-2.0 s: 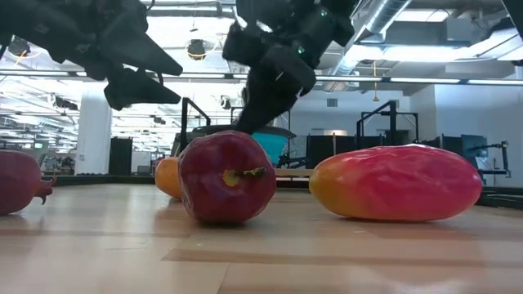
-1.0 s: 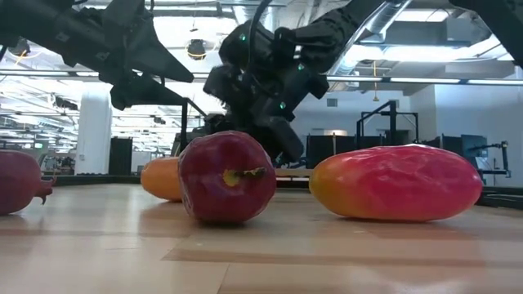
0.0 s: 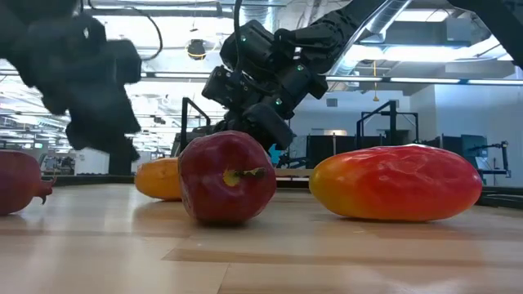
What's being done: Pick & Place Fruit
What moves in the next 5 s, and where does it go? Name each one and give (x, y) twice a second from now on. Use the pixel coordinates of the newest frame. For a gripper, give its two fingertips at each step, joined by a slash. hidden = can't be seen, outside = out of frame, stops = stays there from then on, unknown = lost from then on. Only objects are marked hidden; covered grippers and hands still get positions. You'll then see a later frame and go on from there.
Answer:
orange oblong fruit: (177, 179) (184, 178) (206, 153) (238, 112) (259, 94) (263, 111) (265, 125) (265, 130) stops
red-yellow mango: (395, 183) (395, 183) (395, 183) (395, 183) (395, 183) (395, 183) (395, 183) (395, 183) (395, 183) (392, 183) (361, 154)
robot's left gripper: (138, 159)/(140, 133) (178, 182)/(184, 168) (194, 143)/(198, 120) (175, 112)/(177, 86) (171, 119)/(174, 95) (172, 118)/(176, 93) (173, 116)/(176, 90) stops
robot's right gripper: (205, 180)/(196, 177) (199, 176)/(192, 173) (206, 182)/(202, 181) (267, 96)/(259, 102) (267, 122)/(265, 117) (267, 124)/(265, 119) (268, 126)/(265, 120) (270, 92)/(270, 92) (333, 84)/(316, 105) (407, 154)/(363, 175) (405, 193)/(375, 194)

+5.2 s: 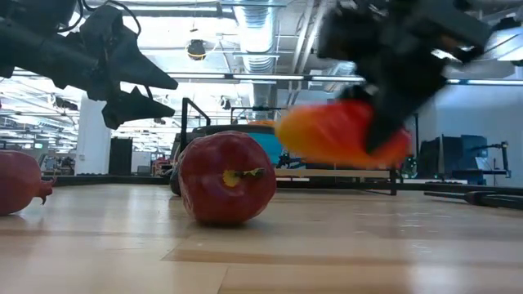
orange oblong fruit: (265, 131) (265, 131) (265, 131) (266, 130) (270, 129) (274, 128) (276, 127) (278, 127) stops
red-yellow mango: (342, 135) (253, 58) (242, 93) (237, 115) (242, 119) (246, 121) (249, 121) (251, 122) stops
teal bowl with grey rim: (244, 146) (244, 146) (244, 146) (245, 146) (250, 146) (253, 146) (255, 146) (258, 145) (260, 145) stops
robot's right gripper: (360, 149)/(341, 156) (252, 72)/(256, 74) (239, 111)/(241, 107) (245, 125)/(245, 122) (250, 127)/(250, 125) (254, 129)/(252, 126) (263, 125)/(259, 122) (263, 125)/(258, 122) (273, 116)/(264, 113) (283, 98)/(274, 100) (281, 32)/(258, 61)

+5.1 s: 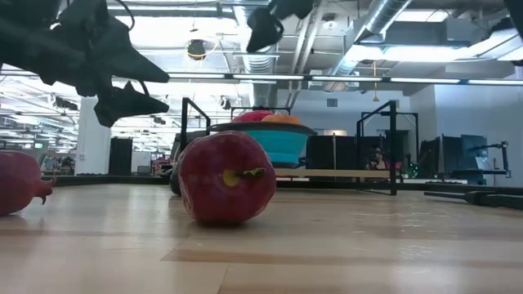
dark red apple: (227, 177) (227, 177) (207, 177) (173, 176) (139, 175) (122, 175) (117, 174) (81, 169) (12, 165) (0, 171) (1, 169)
robot's left gripper: (169, 107)/(169, 79) (169, 107)/(172, 81) (169, 107)/(172, 81) (168, 109)/(170, 82) (168, 109)/(170, 83) (167, 112)/(168, 86) (155, 133)/(158, 108) (155, 132)/(159, 107) (153, 133)/(152, 106) (110, 103)/(79, 53) (36, 97)/outside
robot's right gripper: (279, 17)/(250, 50) (295, 111)/(224, 111) (260, 126)/(175, 95) (263, 175)/(180, 151) (254, 141)/(161, 134) (208, 132)/(104, 118) (196, 108)/(100, 99) (182, 171)/(107, 167) (120, 127)/(70, 162) (212, 179)/(196, 191) (241, 174)/(234, 168)

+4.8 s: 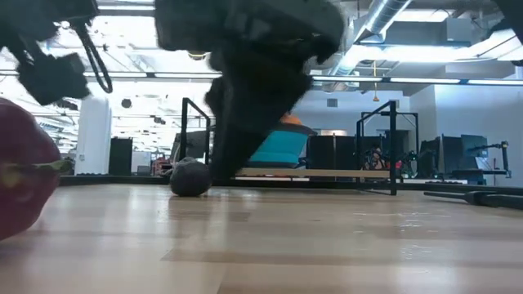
red pomegranate: hidden (34, 180) (76, 181) (80, 181) (77, 182) (84, 182) (103, 151) (129, 99) (155, 47) (161, 34) (166, 21)
robot's left gripper: (84, 93)/(51, 39) outside (44, 162)/(29, 133) (105, 148)/(66, 138) (109, 165)/(53, 159) (124, 164)/(73, 158) (127, 198)/(72, 198) (112, 182)/(69, 173) (179, 63)/(161, 30) (192, 30)/outside (193, 28)/outside
robot's right gripper: (229, 172)/(218, 173) (261, 168)/(266, 156) (246, 129)/(262, 130) (235, 122)/(251, 124) (235, 122)/(251, 124) (231, 119)/(247, 122) (230, 120)/(246, 123) (231, 127)/(246, 130) (266, 72)/(281, 73) (257, 37)/(266, 35) (271, 13)/(284, 24)

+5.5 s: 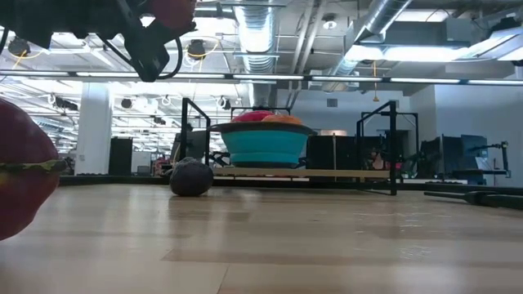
red pomegranate: (172, 8) (171, 7) (171, 8) (187, 16) (260, 54) (287, 73) (290, 99) (295, 118) (298, 125) stops
robot's left gripper: (193, 23)/outside (194, 22)/outside (194, 21)/outside (204, 33)/outside (203, 25)/outside (199, 26)/outside (199, 27)/outside (199, 28)/outside (198, 28)/outside (175, 101)/(165, 75) (198, 152)/(207, 148)
robot's right gripper: outside (165, 5)/outside (163, 5)/outside (168, 9)/(179, 7) (277, 68)/(281, 67) (285, 56)/(292, 57) (283, 108)/(292, 108) (284, 113)/(296, 115) (281, 92)/(292, 97) (249, 46)/(261, 59) (239, 55)/(259, 69)

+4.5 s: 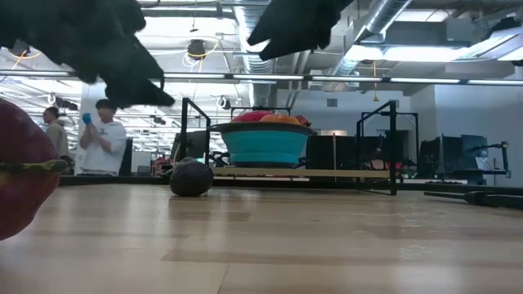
dark avocado: (191, 177) (191, 177) (202, 124) (212, 70) (212, 23) (212, 21) (214, 19) (262, 34) (285, 57) (270, 81) (248, 105)
robot's left gripper: (175, 101)/(165, 75) (198, 152)/(207, 148) (197, 176)/(206, 174) (220, 104)/(222, 71) (220, 37)/outside (220, 39)/(218, 1) (221, 36)/outside (220, 29)/outside (198, 47)/(183, 1) stops
robot's right gripper: (249, 46)/(261, 59) (239, 55)/(259, 69) (241, 47)/(260, 64) (268, 70)/(285, 87) (217, 22)/(242, 32) (195, 34)/(228, 38) (194, 24)/(219, 27) (235, 41)/(254, 46) (278, 55)/(291, 66) (244, 80)/(256, 93) (235, 103)/(249, 113)

